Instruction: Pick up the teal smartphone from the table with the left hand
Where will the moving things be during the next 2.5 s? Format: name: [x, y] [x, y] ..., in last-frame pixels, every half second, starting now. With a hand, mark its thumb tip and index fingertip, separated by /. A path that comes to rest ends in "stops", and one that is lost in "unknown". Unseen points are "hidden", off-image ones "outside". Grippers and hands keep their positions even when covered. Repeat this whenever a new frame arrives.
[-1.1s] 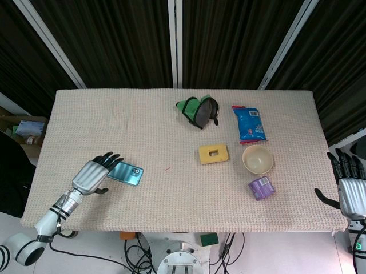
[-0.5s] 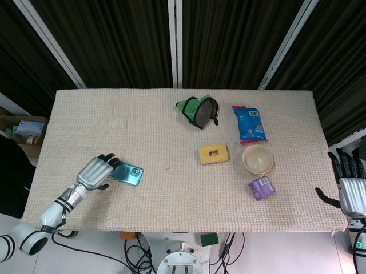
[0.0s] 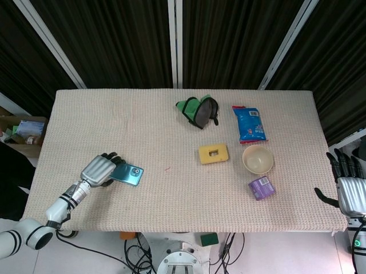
teal smartphone: [125, 173] [125, 172] [126, 173] [130, 169] [133, 162] [135, 154]
left robot hand: [113, 180]/[125, 162] [113, 180]/[123, 162] [115, 180]/[126, 162] [120, 174]/[127, 160] [126, 165]/[132, 153] [132, 147]/[141, 128]

